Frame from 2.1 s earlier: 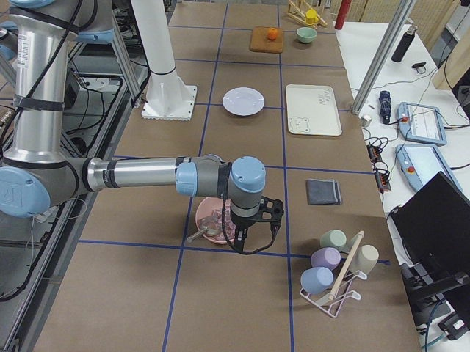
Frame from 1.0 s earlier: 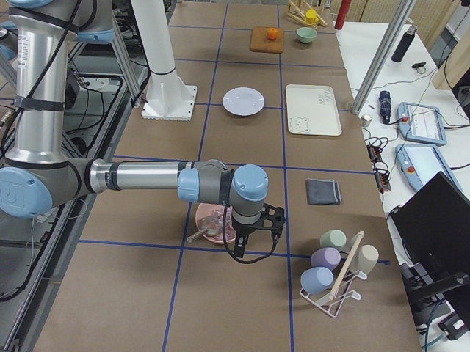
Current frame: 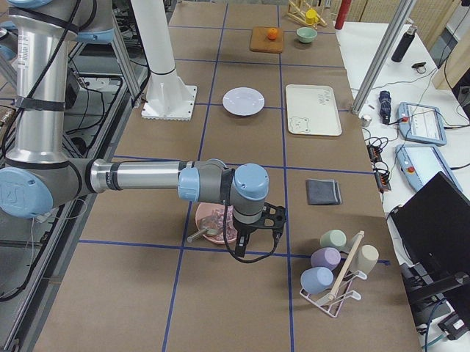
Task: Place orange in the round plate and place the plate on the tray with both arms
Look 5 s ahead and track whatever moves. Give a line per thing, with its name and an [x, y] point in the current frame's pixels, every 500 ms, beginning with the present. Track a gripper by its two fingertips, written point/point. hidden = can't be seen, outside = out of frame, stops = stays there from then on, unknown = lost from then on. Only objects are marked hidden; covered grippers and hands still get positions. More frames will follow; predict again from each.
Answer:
robot's left gripper: outside outside outside outside outside [269, 2]/[268, 9] [273, 15]/[273, 22] [274, 23]/[274, 30] [273, 28]/[273, 35] [273, 30]/[272, 37] [273, 33]/[272, 39]

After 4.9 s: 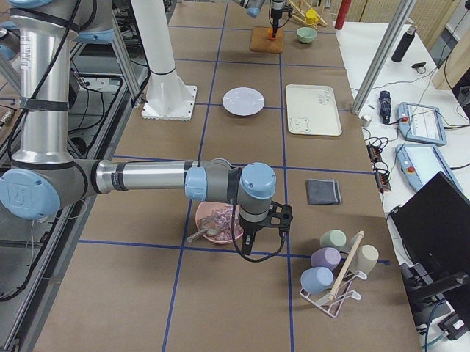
orange: [272, 34] [275, 34] [277, 34] [273, 44] [264, 63] [255, 79] [248, 92] [245, 98] [245, 100] [245, 101] hidden
robot's left gripper: [273, 32]/[273, 39] [271, 35]/[271, 39] [275, 33]/[275, 38] [276, 44]/[279, 49] [263, 67]/[266, 72] [252, 89]/[255, 96] [247, 92]/[250, 99] [244, 81]/[247, 89] [261, 60]/[264, 66] [283, 38]/[287, 45] [288, 19]/[291, 27]
robot's right gripper: [252, 224]/[247, 250] [252, 225]/[247, 251] [252, 224]/[248, 250] [259, 220]/[254, 246] [263, 215]/[261, 240] [258, 218]/[255, 243] [258, 216]/[255, 241] [258, 211]/[255, 236] [271, 184]/[269, 208] [278, 146]/[279, 168] [276, 125]/[276, 144]

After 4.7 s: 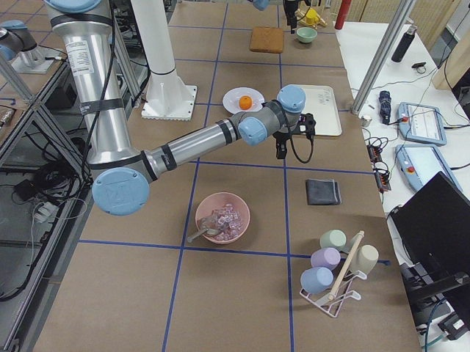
robot's left gripper: [287, 27]/[291, 35] [287, 16]/[290, 24] [285, 11]/[288, 19] stops
robot's right gripper: [277, 135]/[279, 156] [272, 117]/[271, 135] [257, 103]/[255, 120] [252, 102]/[251, 120] [248, 102]/[246, 118] [245, 101]/[243, 118] [245, 99]/[243, 116] [245, 99]/[243, 116] [246, 99]/[244, 115] [247, 98]/[244, 113] [247, 99]/[246, 105]

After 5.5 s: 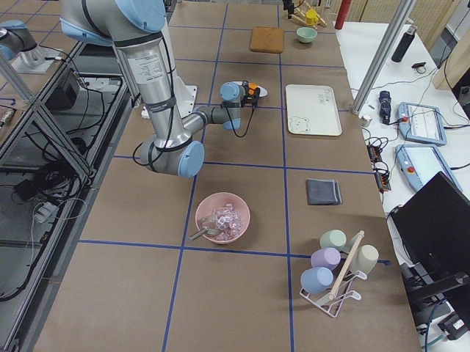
orange: [252, 89] [262, 81] [282, 74] [298, 82] [313, 94] [323, 103] stops
white round plate: [248, 91] [259, 83] [278, 75] [294, 83] [308, 95] [318, 105] [316, 107] stops
robot's left gripper: [284, 11]/[288, 20] [284, 11]/[288, 19] [284, 11]/[288, 20] [284, 11]/[288, 19] [285, 11]/[289, 20] [285, 12]/[289, 20] [285, 12]/[290, 20] [285, 12]/[290, 20] [285, 12]/[289, 20] [281, 11]/[283, 19] [274, 0]/[273, 8]
robot's right gripper: [249, 93]/[248, 94] [258, 88]/[258, 89] [277, 81]/[276, 82] [293, 87]/[293, 88] [309, 101]/[309, 102] [313, 106]/[312, 107] [307, 108]/[303, 115] [298, 116]/[295, 131] [292, 147]/[295, 162] [277, 195]/[286, 217] [258, 218]/[266, 242]

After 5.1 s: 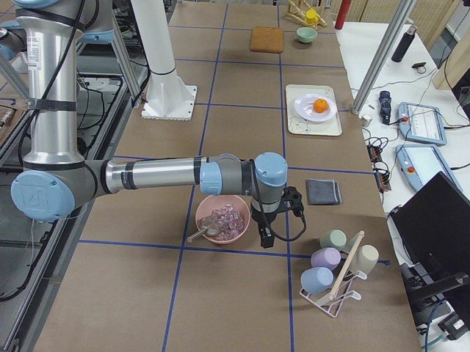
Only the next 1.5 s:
robot's right gripper: [255, 223]/[262, 248] [250, 231]/[254, 258] stops

